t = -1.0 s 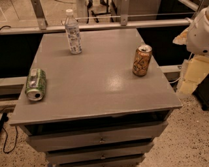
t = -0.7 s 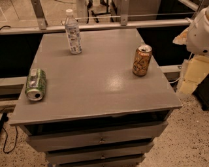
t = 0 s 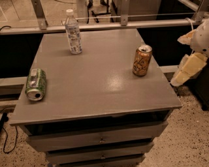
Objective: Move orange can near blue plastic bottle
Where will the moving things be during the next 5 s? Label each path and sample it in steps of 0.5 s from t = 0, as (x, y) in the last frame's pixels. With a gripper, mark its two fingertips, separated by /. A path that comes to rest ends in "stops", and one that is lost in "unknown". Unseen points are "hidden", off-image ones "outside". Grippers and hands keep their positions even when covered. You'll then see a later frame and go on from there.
orange soda can: (142, 61) (142, 61) (142, 61) (142, 60) (142, 58) (143, 56) (142, 56) (134, 52) (120, 44) (105, 42) (97, 40)
robot gripper: (173, 83)/(178, 40) (163, 75)/(175, 40) (150, 72)/(163, 44) (139, 70)/(153, 47) (136, 66)/(147, 48) (133, 62)/(141, 49) (131, 60)/(138, 50) (124, 56)/(131, 45) (110, 48)/(117, 38) (96, 46)/(102, 37) (88, 44)/(93, 35)

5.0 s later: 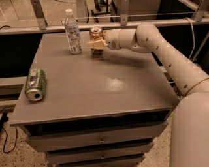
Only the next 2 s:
orange soda can: (97, 40) (92, 40) (89, 41) (88, 42) (87, 42)
robot gripper: (88, 44)/(93, 35) (83, 43)/(89, 35) (80, 44)/(86, 36) (81, 47)/(91, 35) (87, 52)/(105, 32)

